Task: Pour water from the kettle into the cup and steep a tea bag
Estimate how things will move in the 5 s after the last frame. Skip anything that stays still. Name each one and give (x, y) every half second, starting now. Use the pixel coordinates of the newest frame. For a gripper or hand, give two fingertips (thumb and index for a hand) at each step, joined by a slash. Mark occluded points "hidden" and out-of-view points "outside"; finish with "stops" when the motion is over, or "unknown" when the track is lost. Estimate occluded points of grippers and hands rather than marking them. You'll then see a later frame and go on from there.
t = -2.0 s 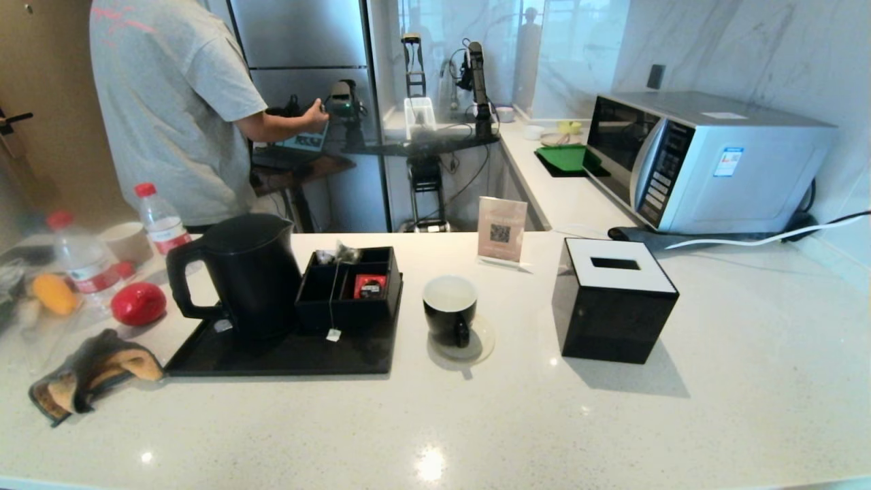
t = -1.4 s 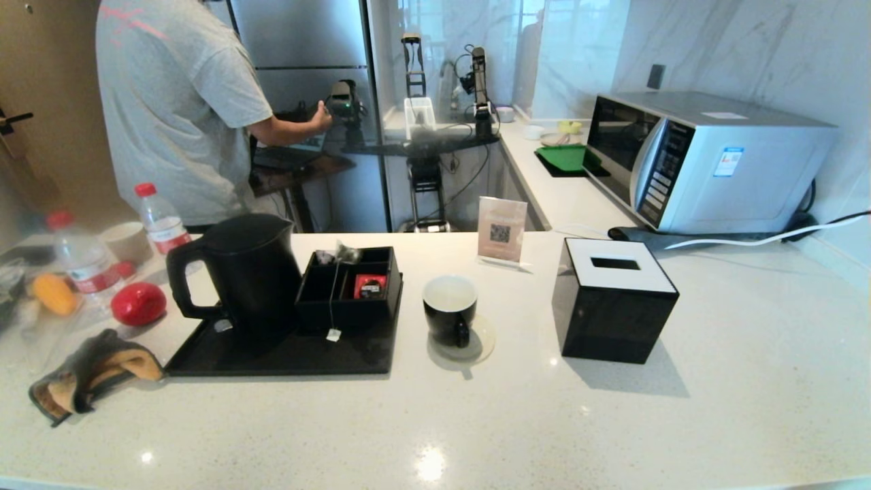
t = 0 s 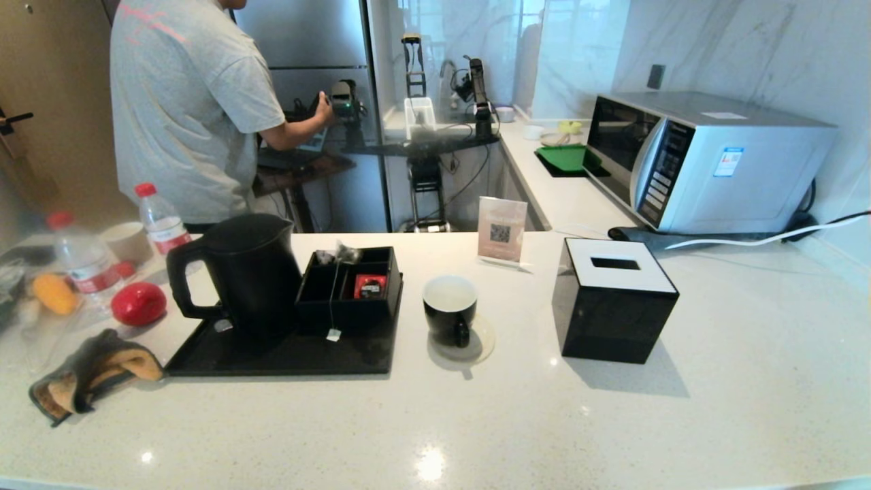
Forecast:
hand on the right: (323, 93)/(331, 105) (321, 87)/(330, 99) (318, 81)/(329, 93) (316, 79)/(325, 90) (310, 75)/(321, 86) (298, 80)/(314, 87) (298, 87)/(312, 91) (259, 78)/(274, 80) (223, 79)/(237, 80) (204, 93)/(219, 93) (202, 98)/(217, 99)
hand on the left: outside outside outside outside outside outside (238, 105)/(249, 106) (212, 114)/(223, 110) (193, 127)/(203, 121) (187, 143)/(197, 138) (186, 151)/(196, 149)
robot's left gripper: outside outside (75, 290)/(91, 287) (83, 331)/(146, 317) (109, 344)/(182, 328) (122, 317)/(195, 302) (135, 302)/(207, 288) (143, 293)/(213, 280) (153, 287)/(220, 276) (156, 282)/(223, 272) (144, 279)/(214, 268)

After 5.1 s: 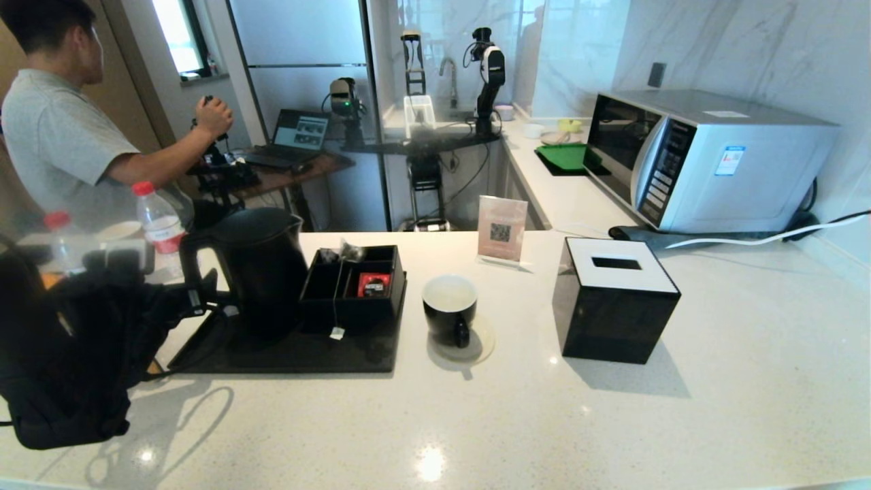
hand on the right: (203, 98)/(218, 99) (207, 106)/(223, 110) (221, 111)/(235, 118) (235, 116)/(246, 126) (248, 119)/(256, 131) (252, 121)/(258, 133) (251, 123)/(258, 134) (253, 127)/(261, 137) (255, 131)/(263, 140) (248, 125)/(257, 134) (248, 125)/(257, 135)
hand on the left: (186, 152)/(196, 150) (184, 159)/(194, 159) (181, 166)/(190, 167) (178, 170)/(187, 172) (180, 171)/(188, 177) (183, 171)/(191, 179) (190, 167)/(200, 174) (203, 158)/(214, 163) (215, 150)/(227, 152) (220, 140)/(232, 137) (228, 131)/(240, 124)
robot's left gripper: (141, 280)/(211, 269) (131, 280)/(202, 270) (136, 276)/(205, 266) (145, 268)/(211, 258) (154, 257)/(218, 249) (158, 248)/(221, 241) (159, 241)/(221, 234) (162, 234)/(224, 228) (163, 231)/(225, 227) (171, 231)/(228, 229) (190, 229)/(211, 228)

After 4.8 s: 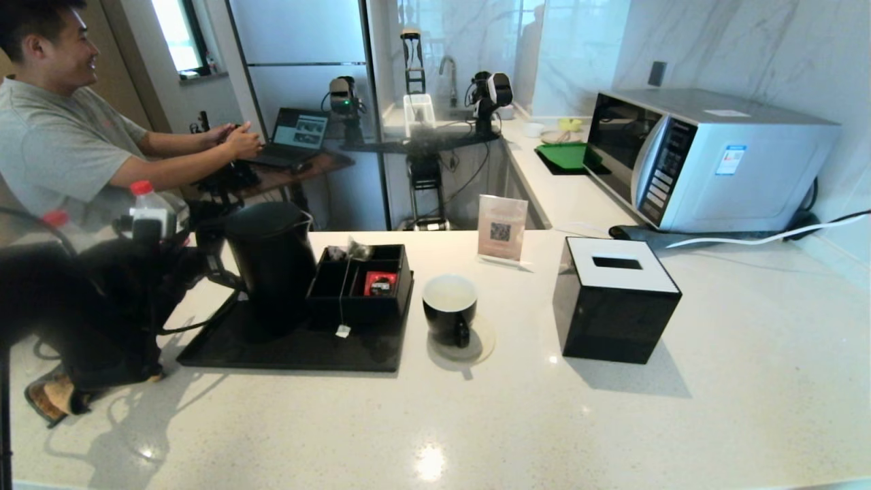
hand on the right: (248, 125)/(257, 135) (247, 131)/(256, 141) (229, 210)/(237, 215) (217, 214)/(225, 221) (205, 219)/(214, 227) (195, 223)/(203, 233) (195, 224)/(203, 234) (194, 225)/(202, 234) (192, 225)/(200, 234) (186, 226)/(195, 235) (172, 230)/(179, 241)
hand on the left: (227, 132)/(238, 125) (230, 129)/(242, 123) (231, 132)/(245, 127) (233, 133)/(247, 127) (235, 134)/(249, 128) (237, 135)/(250, 128) (237, 135)/(250, 128) (237, 135)/(250, 128) (236, 135)/(250, 128) (177, 100)/(183, 93) (139, 115)/(138, 114)
robot's left gripper: (183, 230)/(218, 228) (192, 227)/(207, 226) (191, 231)/(206, 230) (178, 236)/(194, 234) (172, 241)/(188, 240) (178, 252)/(194, 250) (179, 259)/(196, 257) (176, 267)/(193, 265) (162, 273)/(209, 267) (159, 280)/(218, 273) (162, 273)/(223, 266)

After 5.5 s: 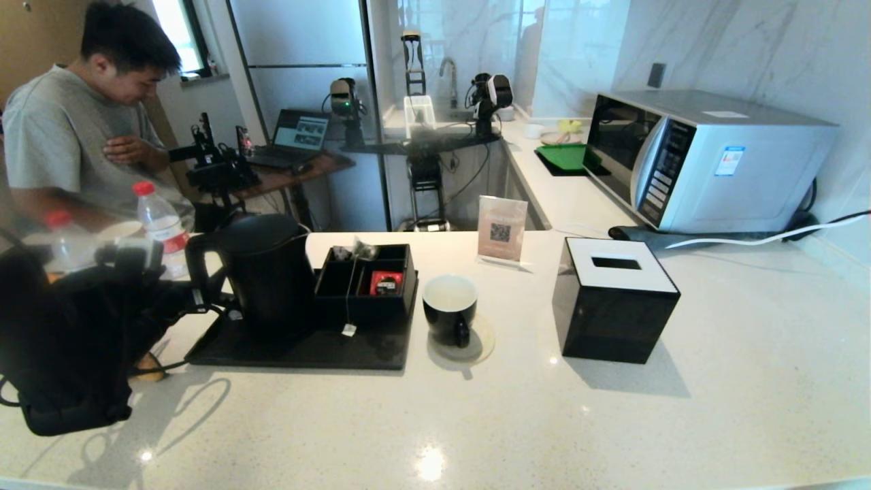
black electric kettle: (260, 274) (260, 274) (260, 274) (260, 274) (260, 274) (259, 274) (257, 275) (241, 275) (222, 260) (211, 247) (206, 243)
hand on the right: (158, 235)/(163, 246) (78, 244)/(79, 260) (38, 235)/(33, 253) outside outside outside outside outside outside outside outside
hand on the left: (112, 142)/(103, 148) (119, 127)/(111, 141) (103, 120)/(99, 139) (90, 151)/(95, 169) (56, 193)/(66, 212) (14, 231)/(22, 252) outside outside outside outside outside
robot's left gripper: (165, 268)/(225, 265) (162, 259)/(223, 258) (165, 253)/(225, 253) (168, 247)/(227, 247) (172, 244)/(227, 244) (195, 245)/(209, 245) (195, 243)/(208, 243) (177, 234)/(191, 234) (149, 218)/(165, 217) (128, 206)/(146, 204) (109, 198)/(128, 196)

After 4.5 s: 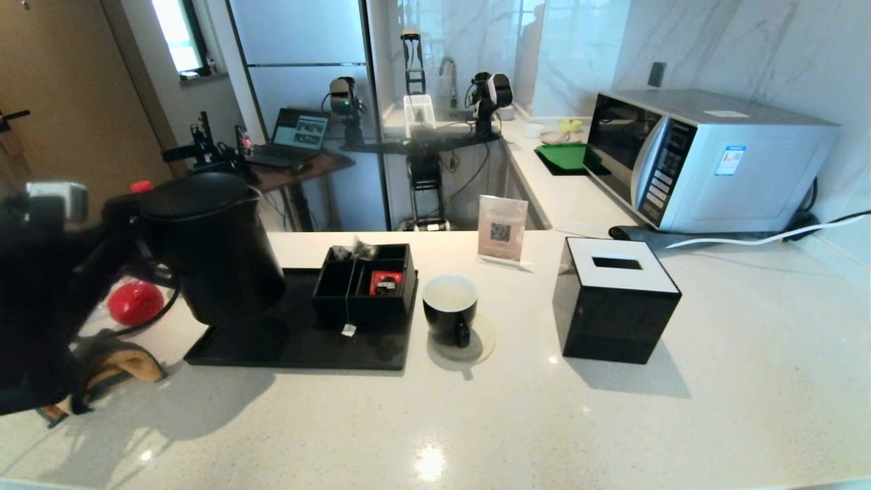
black electric kettle: (211, 248) (207, 243) (215, 238) (250, 237) (288, 245) (313, 262) (328, 272) (338, 276) (348, 278) (349, 274) (350, 270)
robot's left gripper: (130, 207)/(147, 205) (110, 198)/(128, 197) (117, 186)/(137, 185) (171, 179)/(189, 178) (216, 186)/(234, 186) (241, 194)/(259, 196) (260, 201)/(277, 205) (272, 205)/(289, 210) (285, 205)/(301, 210) (288, 200)/(304, 205) (290, 195)/(306, 200)

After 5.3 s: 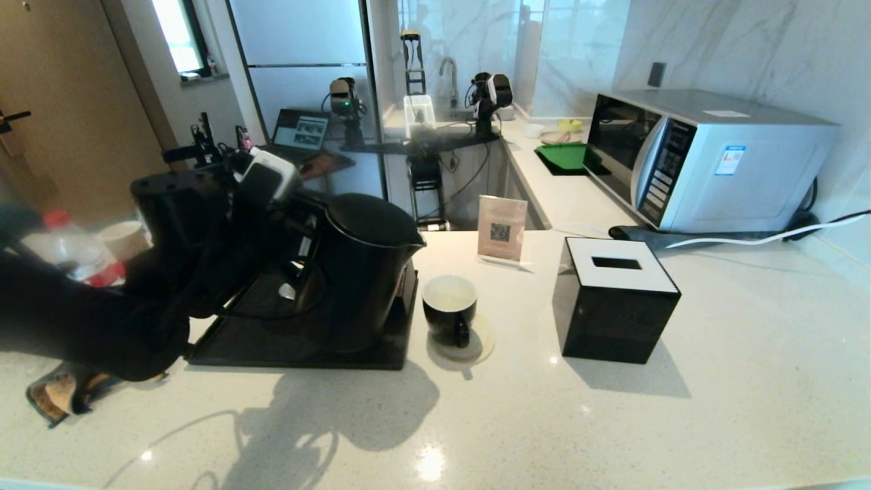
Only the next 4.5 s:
black electric kettle: (350, 270) (354, 270) (353, 270) (350, 270) (347, 271) (345, 278) (346, 284) (349, 285) stops
robot's left gripper: (293, 196)/(308, 203) (300, 195)/(316, 202) (305, 194)/(321, 201) (302, 187)/(319, 194) (291, 187)/(308, 195) (289, 195)/(306, 203) (293, 205)/(310, 213) (296, 215)/(312, 224) (300, 212)/(316, 221) (308, 209)/(323, 218)

